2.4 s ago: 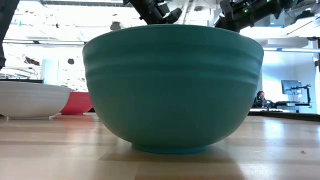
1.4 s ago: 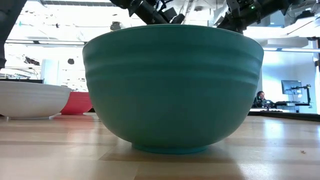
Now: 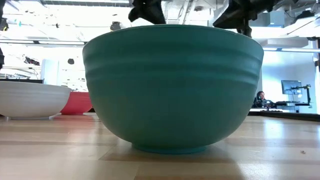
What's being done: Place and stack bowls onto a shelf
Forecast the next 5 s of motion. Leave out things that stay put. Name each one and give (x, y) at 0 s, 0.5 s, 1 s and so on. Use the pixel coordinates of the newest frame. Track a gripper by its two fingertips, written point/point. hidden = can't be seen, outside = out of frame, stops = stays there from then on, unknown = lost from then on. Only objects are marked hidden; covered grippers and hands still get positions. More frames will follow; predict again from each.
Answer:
robot's left gripper: (163, 28)/(164, 27) (136, 38)/(140, 33) (119, 33)/(124, 27) (87, 67)/(90, 61) (81, 70)/(84, 63) (89, 71)/(96, 64) (115, 61)/(121, 53) (118, 63)/(125, 55) (117, 65)/(124, 57) stops
robot's right gripper: (212, 30)/(213, 33) (206, 57)/(212, 67) (193, 92)/(207, 103) (179, 103)/(193, 111) (167, 116)/(181, 123) (189, 110)/(191, 111) (184, 36)/(185, 37) (200, 46)/(201, 47) (198, 53)/(200, 54) (194, 47)/(201, 52) (195, 39)/(202, 43)

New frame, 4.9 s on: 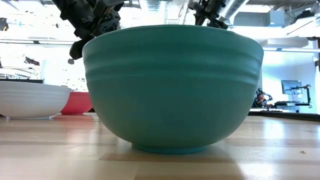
green bowl: (173, 86) (173, 86) (173, 86) (173, 86) (173, 86) (173, 86) (182, 84) (198, 89) (202, 91) (190, 91) (184, 91)
robot's left gripper: (116, 65)/(123, 58) (121, 56)/(128, 47) (119, 41)/(125, 30) (110, 30)/(115, 16) (103, 23)/(106, 7) (93, 24)/(95, 6) (88, 34)/(91, 16) (92, 35)/(96, 18) (98, 40)/(103, 24) (98, 40)/(103, 24) (95, 40)/(100, 23)
robot's right gripper: (194, 38)/(201, 43) (191, 30)/(198, 36) (202, 16)/(209, 21) (215, 8)/(224, 18) (216, 17)/(227, 31) (210, 50)/(221, 64) (203, 84)/(219, 94) (213, 65)/(225, 73) (209, 90)/(217, 93) (199, 90)/(202, 91) (178, 86)/(186, 91)

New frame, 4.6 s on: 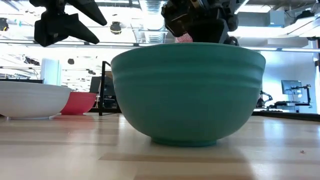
green bowl: (187, 91) (183, 91) (178, 91) (167, 12) (144, 6) (146, 29) (148, 49) (148, 57) (147, 61) stops
robot's left gripper: (98, 40)/(103, 24) (93, 40)/(97, 22) (92, 6)/outside (86, 12)/outside (92, 24)/(97, 16) (100, 34)/(107, 28) (102, 39)/(111, 33) (102, 39)/(111, 33) (102, 39)/(111, 33) (102, 39)/(112, 33) (100, 38)/(108, 32)
robot's right gripper: (196, 89)/(200, 91) (178, 87)/(185, 91) (184, 111)/(187, 112) (168, 51)/(168, 51) (148, 16)/(149, 16) (152, 37)/(152, 37) (151, 54)/(151, 54) (152, 58)/(152, 58) (150, 56)/(151, 56) (148, 55)/(150, 55) (142, 40)/(144, 42)

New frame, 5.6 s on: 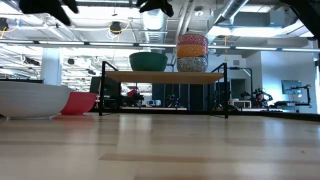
blue bowl: hidden hidden hidden hidden hidden hidden hidden hidden (2, 67) (37, 47) (84, 24)
robot's left gripper: (74, 25)/(80, 15) outside outside outside outside outside outside outside outside outside outside
robot's right gripper: (137, 10)/(140, 16) (93, 1)/(101, 13) (34, 16)/(60, 43) (24, 21)/(53, 50) outside/(11, 65) outside/(12, 79) outside/(12, 80) outside/(4, 85) outside/(20, 79) (43, 79)/(54, 86) (112, 50)/(112, 51)

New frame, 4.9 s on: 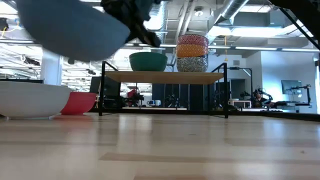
blue bowl: (71, 26) (132, 18) (148, 30) (153, 38) (153, 40) (154, 42) (148, 57) stops
robot's left gripper: (48, 6)/outside outside (82, 5)/outside (90, 11)/(99, 5) (95, 13)/(105, 7) (96, 15)/(107, 8) (104, 16)/(114, 9) (101, 17)/(111, 11) (93, 15)/(102, 10) outside (15, 16)/(16, 7)
robot's right gripper: (101, 61)/(103, 62) (141, 34)/(142, 34) (155, 38)/(156, 39) (160, 46)/(160, 47) (158, 49)/(158, 49) (156, 48)/(157, 49) (153, 44)/(156, 46) (149, 41)/(152, 44) (135, 23)/(137, 28) outside/(103, 3) (50, 39)/(56, 42)

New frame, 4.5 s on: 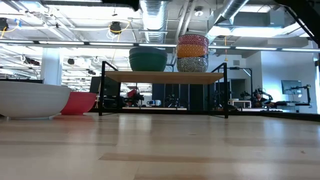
white bowl: (29, 100) (29, 100) (29, 100) (30, 100) (43, 96) (57, 94) (89, 96) (114, 92) (119, 87) (113, 84) (106, 95)
robot's left gripper: outside (15, 16)/(16, 7) outside outside outside outside outside outside (10, 46)/(7, 40) (33, 39)/(31, 32) (59, 46)/(63, 41)
robot's right gripper: outside/(103, 3) (50, 39)/(56, 42) (39, 80)/(45, 74) (55, 91)/(57, 84) (61, 108)/(60, 100) (62, 112)/(61, 108) (84, 100)/(84, 100) (120, 94)/(120, 94) (124, 86)/(124, 86) (99, 82)/(100, 82) (93, 80)/(96, 81)

